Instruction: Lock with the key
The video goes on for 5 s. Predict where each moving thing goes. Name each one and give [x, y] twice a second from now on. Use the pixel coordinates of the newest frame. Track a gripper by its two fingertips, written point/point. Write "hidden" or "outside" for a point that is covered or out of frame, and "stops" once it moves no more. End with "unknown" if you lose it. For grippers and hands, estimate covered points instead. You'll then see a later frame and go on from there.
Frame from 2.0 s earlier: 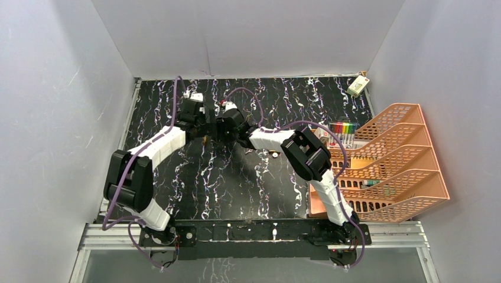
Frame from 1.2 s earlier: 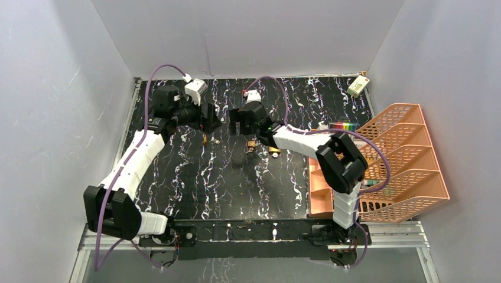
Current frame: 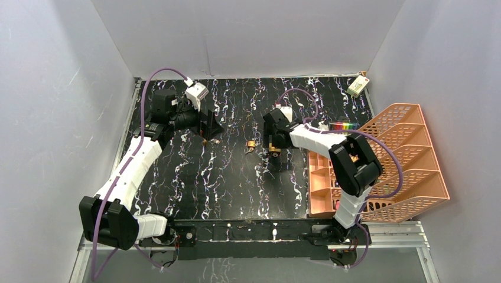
large brass padlock: [274, 148] [274, 148] [274, 148] hidden hidden [249, 155] [247, 153] [244, 146] [246, 128] [247, 122] [247, 123]
small silver key: [275, 155] [275, 155] [275, 155] hidden hidden hidden hidden [254, 153] [259, 132] [260, 125] [260, 126]
robot's left gripper: [208, 118]/[224, 129] [207, 119]/[224, 129] [207, 119]/[224, 130] [213, 122]/[226, 135] [225, 127]/[227, 150] [232, 137]/[230, 152] [237, 143]/[235, 153] [236, 146]/[236, 148] [237, 132]/[237, 133] [233, 117]/[234, 118] [233, 118]/[233, 119]
robot's right gripper: [270, 145]/[290, 146] [268, 149]/[286, 149] [270, 148]/[281, 148] [262, 152]/[272, 150] [250, 156]/[253, 151] [249, 162]/[249, 156] [247, 159]/[247, 154] [247, 159]/[246, 154] [252, 137]/[263, 123] [256, 152]/[262, 127] [251, 147]/[254, 121]

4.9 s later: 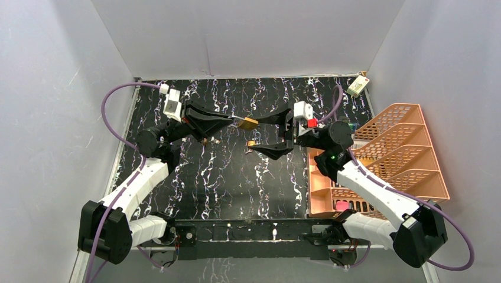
large brass padlock: [247, 123] [246, 123] [244, 123] [248, 137] [249, 143] [249, 145] stops
robot's left gripper: [233, 117]/[233, 119] [232, 118]/[232, 120] [234, 123]/[230, 148] [234, 145]/[226, 165] [227, 132]/[223, 156] [230, 137]/[226, 153] [232, 146]/[230, 152] [232, 147]/[231, 148] [235, 148]/[235, 149] stops
robot's right gripper: [250, 145]/[252, 120] [248, 130]/[248, 129] [249, 124]/[249, 124] [254, 138]/[253, 138] [254, 143]/[254, 142] stops

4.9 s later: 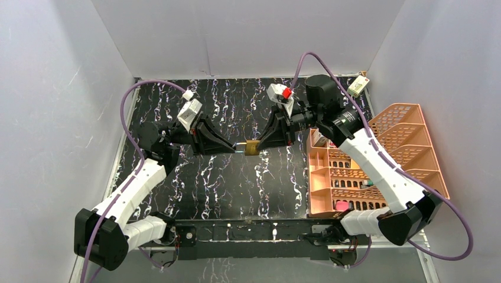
large brass padlock: [250, 148] [250, 146] [250, 146] [250, 147] [250, 147] [249, 146] [249, 145] [255, 133] [253, 133] [251, 136] [250, 136]
robot's left gripper: [237, 149]/[236, 150] [239, 147]/[238, 149] [240, 150]/[240, 151] [241, 153]/[241, 155] [243, 153]/[242, 154] [245, 152]/[243, 156] [245, 150]/[244, 151] [247, 142]/[247, 144] [250, 130]/[250, 132] [246, 132]/[247, 134] [244, 134]/[245, 136]
robot's right gripper: [253, 145]/[253, 145] [253, 143]/[253, 143] [252, 143]/[252, 142] [251, 143]/[251, 143] [254, 145]/[254, 144] [252, 149]/[252, 148] [252, 146]/[252, 145] [252, 144]/[252, 137] [253, 145]/[257, 125] [263, 135]/[271, 116] [269, 130]/[276, 113]

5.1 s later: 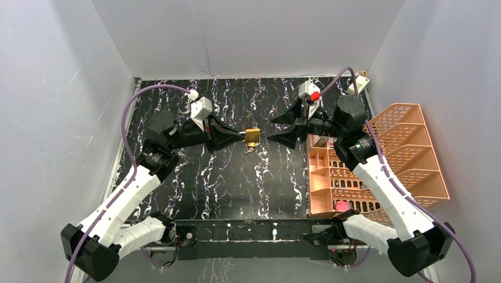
large brass padlock: [250, 136] [253, 132] [255, 133] [254, 132] [253, 132] [253, 133] [247, 131] [237, 129] [228, 130] [223, 132] [222, 136]
robot's left gripper: [244, 134]/[245, 136] [247, 131]/[247, 132] [248, 129]/[249, 130] [248, 129]/[249, 130] [248, 128]/[249, 130] [246, 128]/[247, 130] [242, 129]/[242, 131] [231, 124]/[232, 125] [224, 128]/[225, 128] [219, 133]/[221, 133] [219, 135]/[221, 135]
robot's right gripper: [267, 136]/[270, 121] [265, 139]/[267, 128] [265, 134]/[265, 132] [263, 139]/[265, 127] [262, 139]/[263, 130] [262, 135]/[262, 135] [265, 137]/[265, 137] [268, 136]/[268, 136] [254, 134]/[254, 134] [243, 136]/[243, 136] [235, 136]/[235, 136]

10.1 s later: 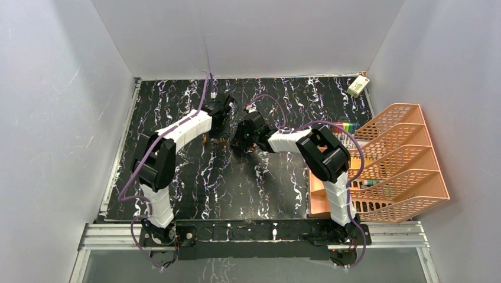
robot's left gripper: [218, 138]/[224, 138] [215, 137]/[223, 137] [206, 124]/[215, 123] [200, 124]/[210, 123] [197, 124]/[206, 123] [195, 123]/[205, 122] [194, 124]/[203, 122] [193, 124]/[202, 122] [191, 123]/[201, 121] [191, 127]/[201, 125] [192, 128]/[201, 126]
robot's right gripper: [231, 143]/[232, 143] [232, 142]/[239, 143] [232, 137]/[239, 136] [230, 141]/[235, 139] [226, 138]/[230, 137] [228, 141]/[232, 139] [229, 141]/[232, 140] [233, 140]/[235, 140] [235, 129]/[243, 126] [247, 137]/[257, 136] [245, 144]/[256, 144]

